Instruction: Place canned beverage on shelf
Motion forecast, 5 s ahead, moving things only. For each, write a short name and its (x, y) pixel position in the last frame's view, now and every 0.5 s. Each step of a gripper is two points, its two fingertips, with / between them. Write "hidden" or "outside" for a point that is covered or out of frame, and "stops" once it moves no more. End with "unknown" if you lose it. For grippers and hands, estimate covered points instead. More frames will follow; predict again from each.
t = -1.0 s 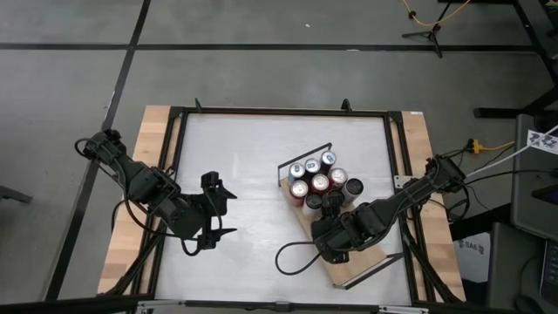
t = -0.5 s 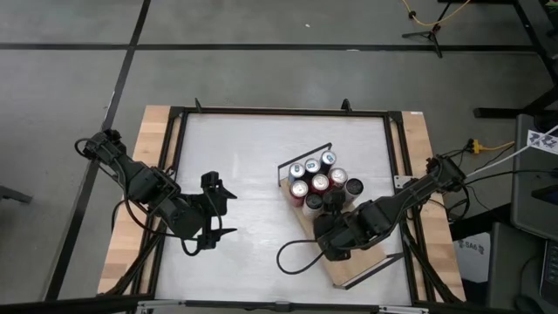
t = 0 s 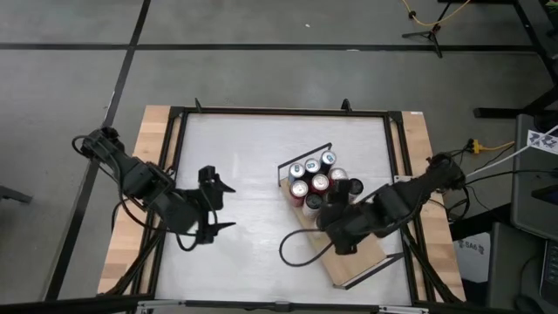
robot's left gripper: (236, 192)/(236, 222) (217, 165)/(218, 189) (212, 156)/(212, 168) (210, 162)/(210, 169) (219, 163)/(219, 168) (212, 159)/(212, 162) (219, 172)/(219, 174) stops
robot's right gripper: (325, 226)/(324, 204) (340, 182)/(340, 167) (352, 159)/(352, 158) (364, 157)/(364, 157) (372, 162)/(372, 161) (370, 163)/(370, 163) (369, 163)/(369, 163) (366, 164)/(366, 164) (351, 176)/(351, 176) stops

